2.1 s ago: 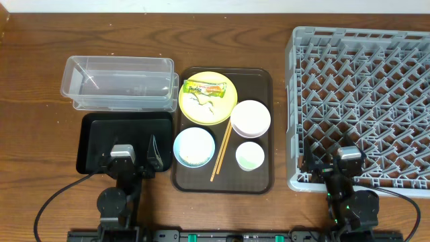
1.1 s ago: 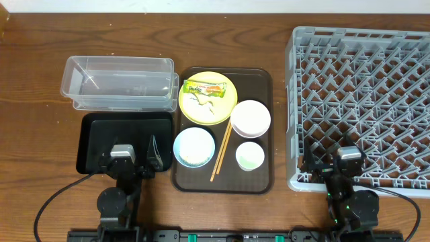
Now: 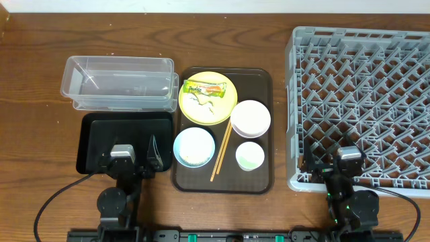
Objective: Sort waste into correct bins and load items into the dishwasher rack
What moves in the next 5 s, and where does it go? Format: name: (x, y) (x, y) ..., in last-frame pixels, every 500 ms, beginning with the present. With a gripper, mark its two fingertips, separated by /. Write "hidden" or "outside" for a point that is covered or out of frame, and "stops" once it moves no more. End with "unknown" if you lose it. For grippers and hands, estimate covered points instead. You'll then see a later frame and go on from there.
robot's left gripper: (119, 138)/(153, 137) (119, 138)/(153, 137) (122, 143)/(154, 141) (122, 140)/(156, 138) (133, 133)/(165, 129) (146, 100)/(178, 99) (183, 94)/(210, 99) (186, 101)/(212, 106) (192, 107)/(206, 110) (197, 110)/(197, 110) (179, 87)/(180, 87)
robot's right gripper: (306, 140)/(343, 135) (306, 140)/(343, 135) (307, 141)/(343, 137) (316, 143)/(355, 142) (313, 135)/(352, 133) stops

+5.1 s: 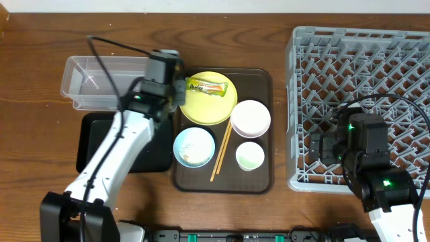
green and orange snack wrapper: (206, 87) (206, 87) (206, 87) (206, 87) (206, 87) (206, 88) (206, 89) (205, 94) (203, 96) stops
robot's left gripper: (169, 83)/(170, 83) (136, 80)/(155, 77) (172, 70)/(191, 70) (197, 70)/(214, 86) (200, 71)/(217, 95) (205, 77)/(216, 101) (206, 84)/(216, 103) (210, 95)/(211, 96) (208, 89)/(210, 94) (200, 85)/(212, 103) (201, 94)/(207, 102)

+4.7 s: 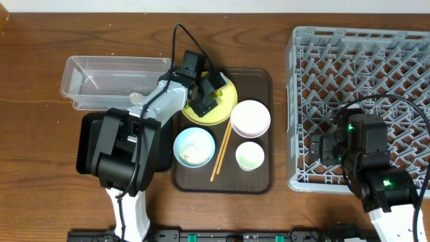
green and orange snack wrapper: (203, 96) (200, 97) (192, 95) (148, 79) (136, 81) (131, 86) stops
robot's left gripper: (199, 88)/(211, 106) (202, 100)/(204, 102) (200, 94)/(200, 95) (152, 62)/(153, 62) (119, 72)/(130, 61) (119, 81)/(142, 63) (173, 110)/(203, 111) (195, 135)/(221, 137) (207, 144)/(225, 146) (213, 146)/(221, 146) (218, 149)/(219, 149)
robot's right gripper: (312, 136)/(349, 134) (312, 136)/(349, 134) (312, 136)/(349, 134) (312, 136)/(349, 134) (311, 136)/(349, 134) (312, 135)/(349, 134) (311, 120)/(349, 119) (310, 127)/(348, 126) stops

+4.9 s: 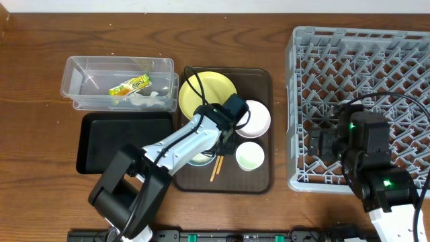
light blue bowl: (198, 146) (180, 140) (162, 133) (148, 130) (143, 128) (139, 124) (136, 124) (136, 123) (135, 123) (144, 124) (174, 133)
white rice: (198, 151) (178, 145) (159, 140) (143, 139) (135, 147) (132, 152) (133, 150) (133, 149) (133, 149) (133, 148) (132, 146)
robot's left gripper: (218, 149)/(219, 149) (216, 143)/(216, 143) (184, 121)/(184, 121) (158, 125)/(158, 125) (140, 119)/(140, 119) (136, 115)/(136, 115) (131, 115)/(131, 114) (130, 115)/(130, 114) (129, 113)/(129, 112) (130, 112)/(130, 112) (187, 128)/(187, 128)

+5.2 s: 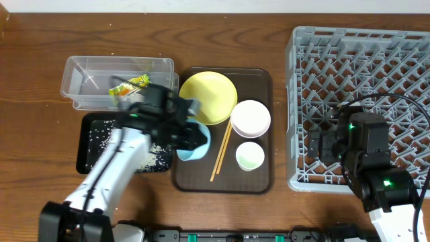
light blue bowl: (191, 140) (200, 143) (202, 146) stops
white cup: (250, 156) (250, 156) (250, 156) (250, 156) (246, 159) (239, 139) (244, 125) (250, 112) (252, 110) (253, 111) (267, 110)
robot's left gripper: (207, 140)/(207, 140) (214, 147)/(220, 150) (213, 127)/(231, 134) (230, 143)/(246, 152) (238, 153)/(239, 154) (228, 131)/(229, 131) (228, 101)/(229, 101) (241, 112)/(241, 111) (241, 113)/(242, 113) (243, 114)/(243, 114) (238, 115)/(242, 111)
robot's right gripper: (310, 132)/(347, 131) (310, 132)/(347, 131) (310, 133)/(347, 132) (310, 133)/(347, 132) (310, 134)/(347, 134) (309, 128)/(347, 128) (264, 145)/(286, 128) (251, 125)/(261, 100) (251, 126)/(257, 103) (252, 123)/(257, 104) (254, 124)/(262, 110)

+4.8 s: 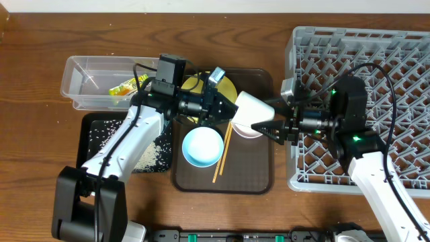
white cup: (253, 112) (287, 108) (320, 105) (365, 132) (376, 147) (371, 149) stops
pale pink bowl: (251, 119) (251, 119) (251, 119) (251, 119) (251, 119) (251, 119) (251, 119) (251, 119) (251, 119) (253, 112) (255, 107)
robot's left gripper: (243, 115)/(244, 113) (222, 116)/(229, 113) (196, 119)/(206, 117) (181, 121)/(191, 120) (179, 121)/(191, 120) (170, 131)/(185, 130) (160, 137)/(176, 135) (143, 141)/(161, 136) stops
robot's right gripper: (252, 125)/(257, 107) (265, 120)/(277, 111) (318, 115)/(338, 115) (369, 133)/(390, 142) (368, 142)/(391, 156) (360, 133)/(390, 152) (327, 102)/(355, 107) (261, 100)/(284, 92) (259, 111)/(274, 108) (268, 116)/(268, 116) (295, 66)/(295, 66)

